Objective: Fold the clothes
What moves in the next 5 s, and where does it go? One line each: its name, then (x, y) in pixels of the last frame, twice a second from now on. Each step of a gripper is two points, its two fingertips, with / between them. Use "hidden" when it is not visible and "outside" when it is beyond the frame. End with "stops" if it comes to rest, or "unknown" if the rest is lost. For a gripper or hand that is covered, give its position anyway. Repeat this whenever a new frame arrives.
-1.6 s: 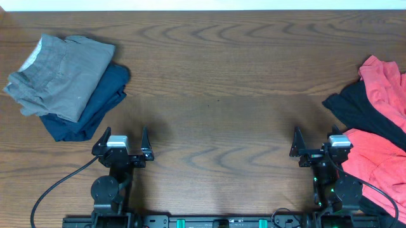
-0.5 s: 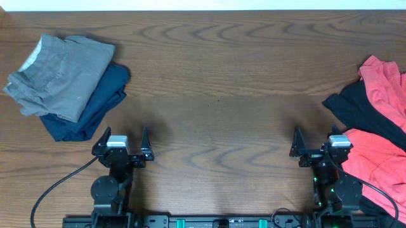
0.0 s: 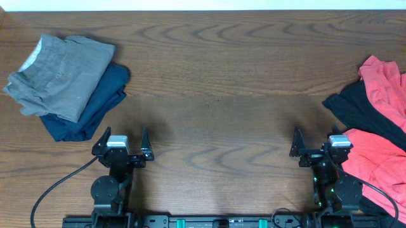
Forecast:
robot's left gripper: (113, 128)/(146, 128) (113, 128)/(146, 128) (113, 128)/(146, 128) (113, 128)/(146, 128) (113, 128)/(146, 128) (115, 128)/(148, 128) (123, 123)/(154, 124) (127, 125)/(158, 123) stops
robot's right gripper: (297, 127)/(331, 126) (297, 127)/(331, 126) (297, 127)/(331, 126) (297, 127)/(331, 126) (297, 127)/(331, 126) (297, 127)/(330, 127) (300, 124)/(334, 126) (300, 118)/(334, 122) (324, 126)/(358, 142) (342, 135)/(363, 151) (336, 141)/(353, 153)

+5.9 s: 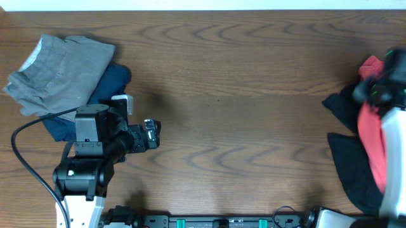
red t-shirt: (383, 120) (338, 104) (304, 100) (293, 108) (281, 113) (280, 113) (287, 110) (231, 89) (227, 92) (227, 94) (229, 95)
black garment with white logo: (372, 149) (366, 150) (358, 153) (355, 153) (355, 153) (355, 153) (355, 153) (340, 155) stops
robot's left gripper: (129, 126)/(160, 124) (129, 126)/(160, 124) (129, 125)/(160, 123) (132, 116)/(162, 113) (171, 123)/(197, 119) (202, 131)/(226, 123) (210, 107)/(211, 107) (146, 59)/(146, 59) (143, 70)/(143, 70) stops
robot's right gripper: (374, 92)/(374, 92) (247, 76)/(247, 76) (202, 80)/(203, 79) (267, 90)/(303, 93) (336, 103)/(370, 122) (339, 105)/(373, 125) (330, 104)/(365, 120) (307, 112)/(340, 120) (282, 121)/(282, 121) (280, 127)/(280, 127) (290, 129)/(290, 129)

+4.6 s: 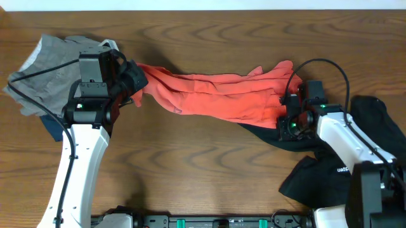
red t-shirt: (227, 94) (230, 96) (245, 101) (242, 101) (242, 101) (241, 101) (240, 99) (241, 99) (237, 98) (224, 94) (213, 91)
black garment with white logo: (339, 155) (341, 154) (350, 152) (350, 152) (350, 152) (354, 149) (363, 141) (367, 147) (369, 151) stops
robot's left gripper: (140, 71)/(141, 70) (140, 71)/(140, 71) (140, 77)/(141, 77) (141, 79)/(141, 78) (141, 80)/(141, 80) (141, 81)/(141, 81) (141, 82)/(141, 82) (141, 82)/(141, 82) (132, 55)/(133, 55) (137, 85)/(163, 73) (196, 115)/(222, 108)
robot's right gripper: (279, 131)/(279, 131) (304, 122)/(304, 122) (389, 132)/(389, 132) (370, 109)/(372, 110) (335, 119)/(336, 120) (351, 114)/(351, 114) (403, 132)/(403, 132) outside (349, 80)/(363, 86) (320, 96)/(336, 101) (319, 97)/(336, 102)

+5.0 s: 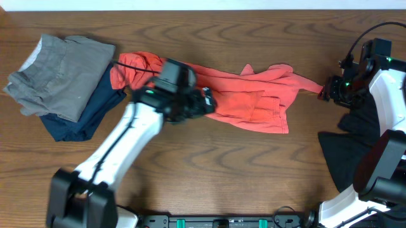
red t-shirt: (213, 91) (213, 91) (213, 91) (213, 91) (215, 96) (213, 106) (206, 112) (203, 113) (203, 112) (213, 112) (213, 112)
robot's left gripper: (193, 113)/(219, 106) (223, 124)/(245, 117) (231, 130)/(248, 121) (232, 126)/(246, 116) (235, 131)/(236, 131) (172, 149)/(173, 149) (161, 151)/(161, 150) (141, 147)/(142, 146) (126, 145)/(127, 145) (147, 151)/(163, 145) (159, 169)/(182, 163)
robot's right gripper: (319, 97)/(336, 102) (319, 97)/(336, 103) (318, 97)/(336, 103) (318, 97)/(336, 103) (319, 98)/(336, 103) (309, 113)/(326, 120) (287, 123)/(306, 130) (281, 117)/(281, 117) (308, 93)/(308, 93) (311, 108)/(311, 108) (312, 108)/(312, 108)

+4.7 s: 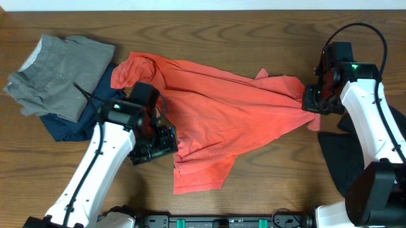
red t-shirt: (213, 112) (213, 112) (213, 112) (214, 112) (212, 110) (210, 109) (209, 109) (209, 109) (209, 109) (208, 110) (203, 99)
robot's left gripper: (152, 159)/(176, 153) (170, 167)/(191, 161) (178, 169)/(197, 164) (184, 168)/(194, 164) (169, 154)/(170, 153) (140, 151)/(141, 150) (137, 153)/(138, 152) (137, 153)/(137, 152) (137, 153)/(137, 152) (137, 153)/(137, 153) (123, 118)/(123, 117)
robot's right gripper: (312, 108)/(312, 108) (312, 108)/(312, 108) (313, 109)/(313, 109) (315, 109)/(315, 109) (315, 108)/(315, 108) (303, 114)/(316, 117) (300, 134)/(319, 143) (296, 127)/(315, 138) (301, 126)/(313, 135) (314, 130)/(314, 130) (336, 87)/(336, 87)

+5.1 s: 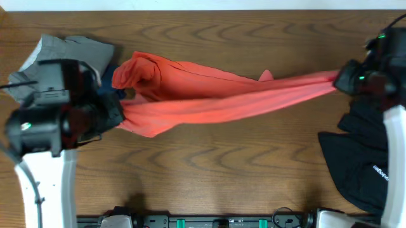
red t-shirt: (202, 95) (232, 92) (234, 60) (237, 28) (236, 19) (244, 76) (247, 98) (246, 96) (246, 88) (247, 79) (247, 79)
robot's left gripper: (117, 111)/(118, 110) (83, 79)/(84, 78) (98, 34)/(98, 34) outside (143, 30)/(143, 30) (168, 129)/(169, 129) (166, 160)/(166, 159) (166, 149)/(167, 149) (166, 103)/(167, 102) (163, 87)/(171, 78) (152, 114)/(167, 102)
robot's right gripper: (345, 78)/(345, 78) outside (390, 23)/(390, 23) outside outside (357, 108)/(357, 108) (352, 131)/(352, 131) (352, 126)/(352, 126) (350, 100)/(350, 100) (344, 81)/(357, 89) (339, 90)/(356, 100)

